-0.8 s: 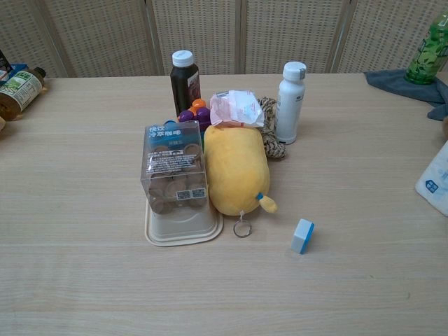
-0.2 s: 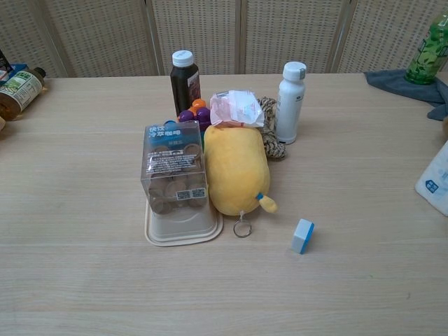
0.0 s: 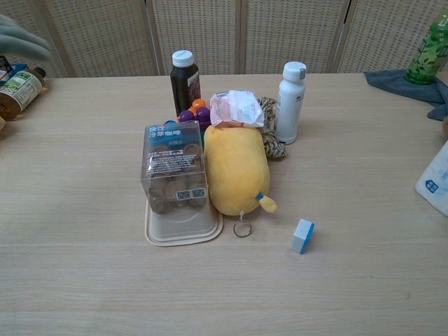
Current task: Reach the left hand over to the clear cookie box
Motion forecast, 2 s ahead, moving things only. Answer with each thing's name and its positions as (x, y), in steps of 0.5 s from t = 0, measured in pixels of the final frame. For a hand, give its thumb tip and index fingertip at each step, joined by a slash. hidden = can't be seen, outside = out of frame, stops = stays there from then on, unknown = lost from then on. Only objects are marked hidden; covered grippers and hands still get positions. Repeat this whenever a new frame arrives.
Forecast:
clear plastic cookie box: (174, 167) (174, 167) (179, 167) (168, 174) (166, 103)
beige takeaway container: (182, 198) (182, 198) (182, 198) (148, 201) (139, 202)
silver five-fingered robot hand: (0, 102)/(50, 56) (74, 152)/(159, 107) (120, 184)/(213, 146) (134, 187)/(206, 163) (135, 120)/(205, 83)

